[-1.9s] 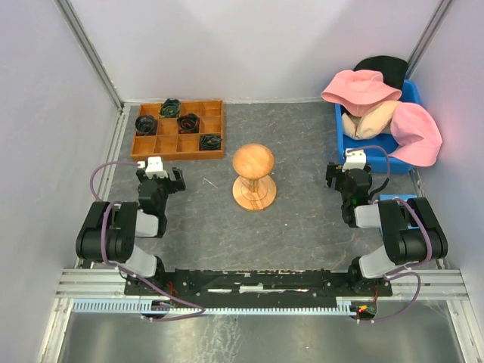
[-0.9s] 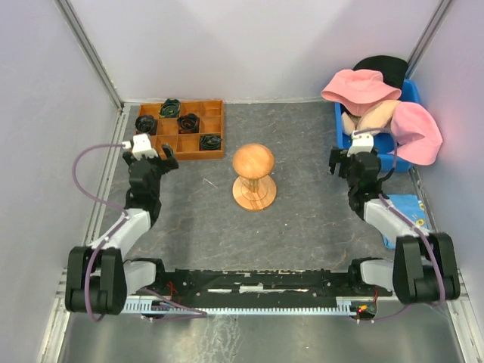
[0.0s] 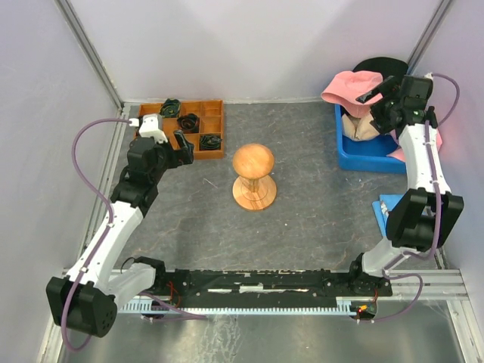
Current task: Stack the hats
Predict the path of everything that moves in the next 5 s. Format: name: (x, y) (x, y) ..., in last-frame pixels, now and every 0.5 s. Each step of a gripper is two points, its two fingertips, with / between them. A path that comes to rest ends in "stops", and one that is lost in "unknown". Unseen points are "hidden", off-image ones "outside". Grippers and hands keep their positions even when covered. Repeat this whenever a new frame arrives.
light pink bucket hat: (360, 91) (360, 91) (360, 91) (358, 90) (354, 68) (313, 50) (254, 78) (234, 101) (239, 124) (247, 147) (257, 166)
robot's left gripper: (168, 148)/(192, 145) (177, 142)/(200, 139) (183, 140)/(206, 136) (190, 131)/(212, 128) (204, 136)/(224, 133) (209, 147)/(226, 142) (200, 162)/(212, 152) (203, 166)/(211, 152) (195, 169)/(202, 154) (196, 170)/(203, 155) (205, 174)/(214, 160)
robot's right gripper: (357, 99)/(370, 120) (355, 96)/(358, 119) (357, 87)/(358, 105) (359, 91)/(359, 91) (368, 31)/(368, 31) (318, 21)/(318, 21) (251, 50)/(251, 50) (232, 72)/(232, 72) (231, 112)/(231, 112) (250, 135)/(250, 135) (264, 178)/(264, 178)

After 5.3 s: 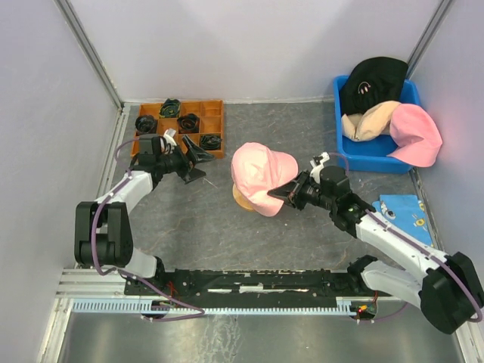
robot's left gripper: (206, 173)/(215, 158) (210, 174)/(220, 160) (210, 176)/(221, 162) (211, 177)/(222, 164) (212, 176)/(223, 163) (213, 175)/(223, 162) (215, 179)/(225, 167) (215, 180)/(225, 168) (215, 179)/(225, 167) (215, 178)/(225, 165) (217, 172)/(224, 162)
robot's right gripper: (269, 194)/(269, 194) (265, 195)/(271, 204) (289, 186)/(294, 198) (290, 185)/(294, 196) (287, 187)/(290, 197) (289, 170)/(291, 178) (289, 173)/(289, 173) (290, 171)/(290, 171) (289, 171)/(289, 173) (294, 159)/(299, 170) (309, 160)/(315, 172)

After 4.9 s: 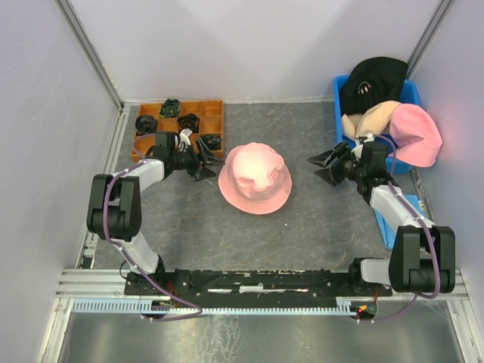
robot's left gripper: (216, 174)/(224, 163) (220, 174)/(224, 166) (224, 169)/(224, 168) (225, 171)/(225, 171) (222, 182)/(227, 171) (203, 165)/(210, 149) (193, 148)/(202, 133) (196, 153)/(204, 138) (197, 156)/(205, 141) (200, 154)/(209, 139) (205, 158)/(214, 143)
robot's right gripper: (309, 160)/(314, 171) (310, 163)/(316, 174) (311, 164)/(317, 175) (312, 164)/(318, 176) (313, 164)/(318, 176) (323, 142)/(330, 154) (375, 93)/(390, 109) (402, 143)/(408, 169) (417, 131)/(423, 156) (409, 158)/(412, 183) (410, 160)/(411, 184)

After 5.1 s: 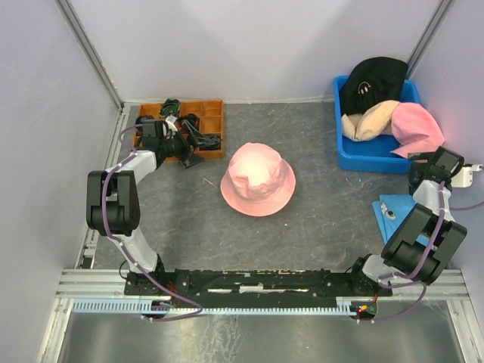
pink hat with beige lining: (417, 132) (416, 133) (415, 133) (414, 133) (411, 131) (407, 129) (404, 109) (401, 80) (371, 52) (293, 35) (254, 39)
robot's left gripper: (205, 159)/(214, 143) (205, 158)/(214, 142) (205, 159)/(215, 143) (205, 157)/(214, 142) (204, 155)/(214, 140) (204, 155)/(214, 140) (204, 155)/(214, 140) (200, 145)/(209, 130) (203, 127)/(206, 112) (218, 112)/(207, 98) (230, 100)/(211, 88)
robot's right gripper: (413, 159)/(414, 182) (420, 154)/(421, 173) (421, 148)/(423, 172) (427, 142)/(432, 167) (422, 143)/(429, 162) (423, 147)/(423, 147) (420, 108)/(420, 108) (422, 74)/(422, 74) (392, 37)/(392, 37) (309, 24)/(309, 24) (273, 26)/(273, 26)

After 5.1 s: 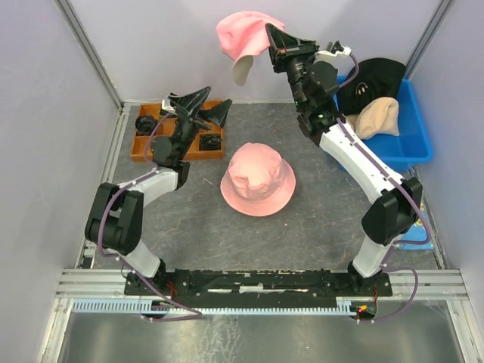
pink hat with beige lining: (247, 40) (239, 41) (236, 48) (243, 46) (249, 35) (234, 43) (232, 47) (232, 45) (232, 46) (236, 44) (239, 42)
robot's left gripper: (230, 99)/(211, 87) (236, 98)/(219, 86) (237, 87)/(218, 76) (218, 66)/(218, 66) (212, 10)/(212, 10) (219, 5)/(219, 5) (218, 3)/(218, 3) (220, 5)/(220, 5) (221, 7)/(221, 7) (223, 5)/(223, 5) (224, 2)/(224, 2)
robot's right gripper: (269, 26)/(269, 26) (261, 23)/(261, 23) (256, 38)/(256, 38) (268, 56)/(268, 56) (279, 41)/(280, 48) (264, 61)/(273, 81) (265, 105)/(275, 118) (247, 106)/(267, 119) (252, 104)/(263, 120) (250, 76)/(239, 99) (260, 72)/(243, 89)

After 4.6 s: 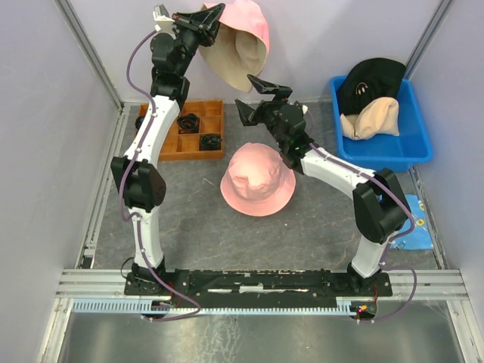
pink hat with beige lining: (236, 44) (239, 42) (238, 39) (237, 37) (252, 41) (258, 39) (262, 39) (261, 39) (260, 39) (269, 41) (267, 66)
robot's left gripper: (224, 4)/(224, 4) (224, 2)/(224, 2) outside outside (241, 1)/(241, 1) (243, 1)/(243, 1) (248, 1)/(248, 1) (244, 4)/(244, 4) (241, 7)/(241, 7) (242, 30)/(242, 30) (237, 79)/(237, 79)
robot's right gripper: (250, 76)/(239, 98) (258, 73)/(240, 90) (247, 89)/(230, 106) (268, 72)/(247, 88) (285, 63)/(262, 77) (313, 60)/(290, 73) (307, 59)/(285, 73) (302, 59)/(287, 69) (299, 64)/(296, 67) (299, 49)/(299, 49) (302, 53)/(302, 53)

